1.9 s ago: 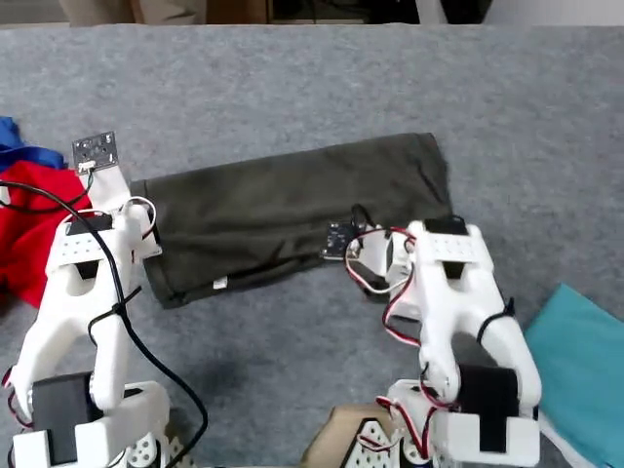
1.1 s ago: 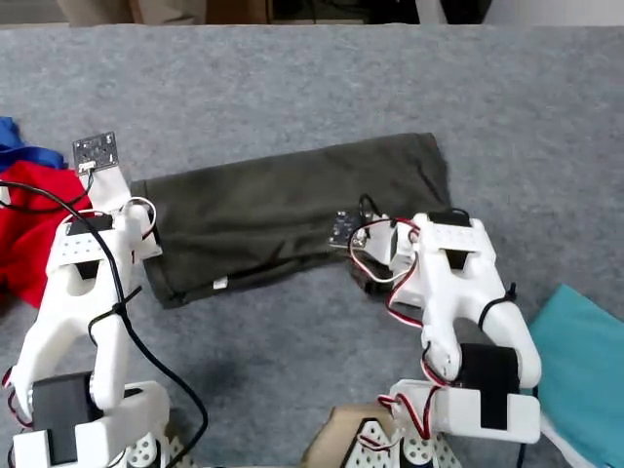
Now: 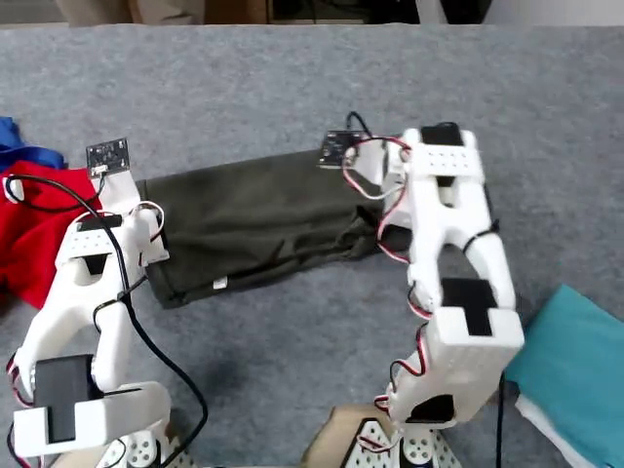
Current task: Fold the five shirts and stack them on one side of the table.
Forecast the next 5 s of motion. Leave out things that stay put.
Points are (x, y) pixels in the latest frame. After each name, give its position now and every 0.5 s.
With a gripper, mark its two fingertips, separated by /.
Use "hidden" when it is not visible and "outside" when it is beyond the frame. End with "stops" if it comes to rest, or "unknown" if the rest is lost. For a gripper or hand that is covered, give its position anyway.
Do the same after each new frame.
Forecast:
left gripper: (153, 243)/(144, 245) (154, 243)/(145, 245) (154, 243)/(145, 245) (154, 243)/(145, 245) (154, 243)/(145, 245) (154, 243)/(145, 245) (154, 243)/(145, 245) (155, 241)/(138, 244) (156, 240)/(131, 243) (161, 235)/(129, 242) (168, 232)/(138, 242)
right gripper: (381, 208)/(387, 211) (358, 201)/(365, 204) (384, 192)/(390, 195) (409, 183)/(416, 185) (351, 204)/(364, 198) (366, 179)/(379, 172) (420, 175)/(433, 169) (447, 173)/(460, 170) (474, 171)/(488, 171) (489, 171)/(503, 173) (487, 173)/(501, 175)

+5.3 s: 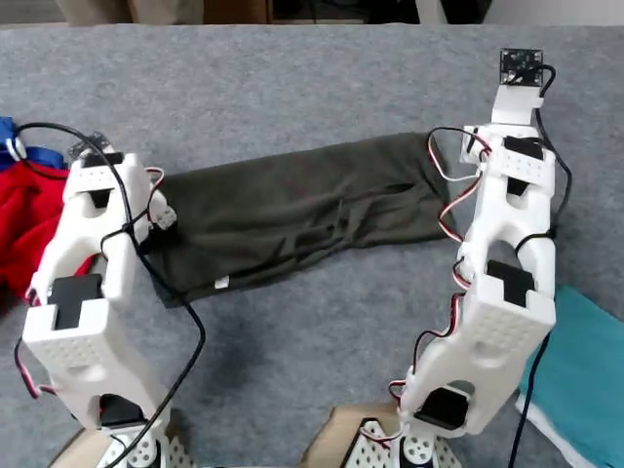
dark olive shirt: (293, 213) (298, 210) (271, 212) (267, 209) (297, 202) (320, 200) (330, 200) (334, 199) (332, 198) stops
left gripper: (168, 235)/(145, 243) (163, 216)/(156, 220) (126, 203)/(119, 207) (150, 180)/(143, 183) (255, 168)/(248, 170) (335, 175)/(329, 177) (373, 183)/(361, 185) (345, 166)/(330, 171) (285, 161)/(271, 167) (232, 169)/(218, 176) (191, 163)/(173, 170)
right gripper: (487, 174)/(500, 175) (504, 176)/(518, 179) (517, 178)/(531, 182) (518, 178)/(531, 182) (518, 178)/(531, 182) (518, 178)/(531, 182) (518, 178)/(531, 182) (518, 178)/(531, 182) (484, 172)/(498, 173) (422, 164)/(436, 160) (351, 169)/(362, 161)

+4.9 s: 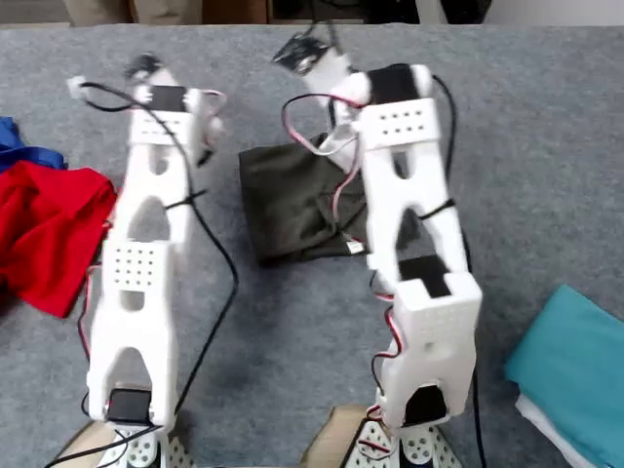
left gripper: (202, 164)/(183, 170) (148, 162)/(134, 170) (148, 162)/(134, 170) (152, 161)/(137, 169) (152, 161)/(137, 169) (152, 161)/(137, 169) (152, 161)/(137, 169) (152, 161)/(137, 169) (170, 162)/(155, 170) (220, 158)/(204, 165) (255, 187)/(243, 193)
right gripper: (357, 167)/(369, 159) (327, 179)/(338, 172) (308, 189)/(320, 181) (332, 197)/(344, 190) (375, 208)/(386, 201) (424, 214)/(435, 209) (368, 169)/(379, 162) (372, 131)/(380, 126) (390, 123)/(399, 117) (397, 163)/(408, 156) (385, 228)/(395, 221)

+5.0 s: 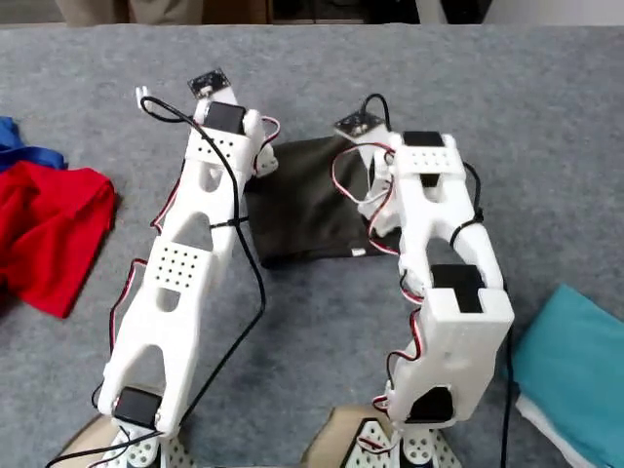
left gripper: (255, 187)/(243, 193) (255, 190)/(243, 196) (250, 172)/(236, 177) (264, 230)/(250, 231) (267, 267)/(253, 267) (268, 254)/(254, 253) (238, 191)/(224, 192) (239, 178)/(226, 178) (241, 172)/(227, 172) (226, 154)/(213, 154) (199, 188)/(185, 189)
right gripper: (385, 228)/(395, 221) (408, 226)/(417, 219) (420, 175)/(430, 168) (402, 142)/(412, 137) (395, 156)/(406, 150) (405, 143)/(415, 137) (426, 149)/(437, 144) (410, 214)/(420, 209) (412, 241)/(423, 235) (441, 237)/(453, 230) (451, 316)/(465, 310)

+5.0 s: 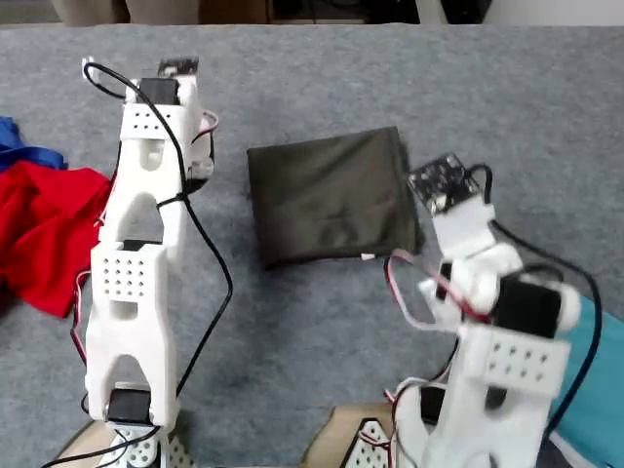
dark olive shirt: (333, 198) (333, 198) (333, 198) (333, 198) (333, 198) (333, 197) (337, 197) (393, 215) (501, 292) (565, 351) (586, 375)
left gripper: (199, 188)/(185, 189) (235, 217)/(220, 215) (211, 220)/(197, 219) (215, 227)/(201, 226) (215, 227)/(201, 226) (215, 227)/(201, 226) (215, 227)/(201, 226) (215, 227)/(201, 226) (215, 227)/(201, 226) (213, 222)/(197, 222) (209, 212)/(190, 214)
right gripper: (451, 316)/(465, 310) (437, 308)/(452, 308) (409, 248)/(428, 255) (371, 227)/(407, 244) (368, 212)/(401, 231) (367, 217)/(385, 229) (384, 218)/(391, 223) (442, 214)/(448, 219) (549, 294)/(553, 301) outside outside

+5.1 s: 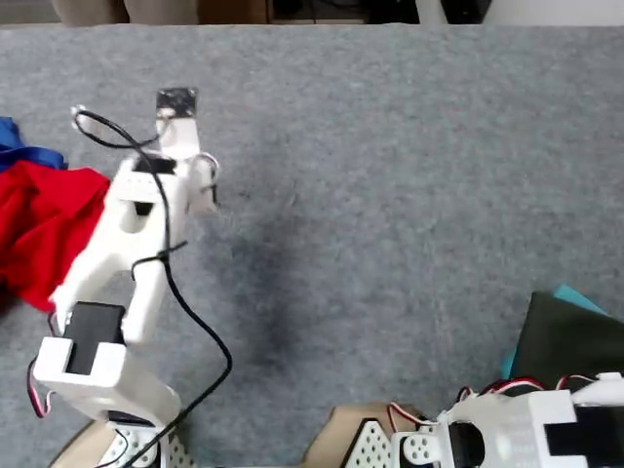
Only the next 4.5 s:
red shirt: (39, 234) (39, 234) (39, 234) (40, 236) (78, 233) (187, 236) (226, 258) (231, 256) stops
left gripper: (209, 211)/(189, 213) (91, 188)/(63, 198) outside outside (87, 220)/(78, 222) (225, 242)/(199, 245) (213, 237)/(162, 256) (133, 226)/(93, 257) (144, 222)/(118, 250) (141, 211)/(120, 237)
right gripper: outside outside (581, 289)/(607, 310) (553, 268)/(581, 285) (517, 244)/(546, 259) (489, 227)/(523, 239) (430, 213)/(465, 219) (347, 196)/(381, 193) (302, 202)/(332, 190) (285, 219)/(312, 203)

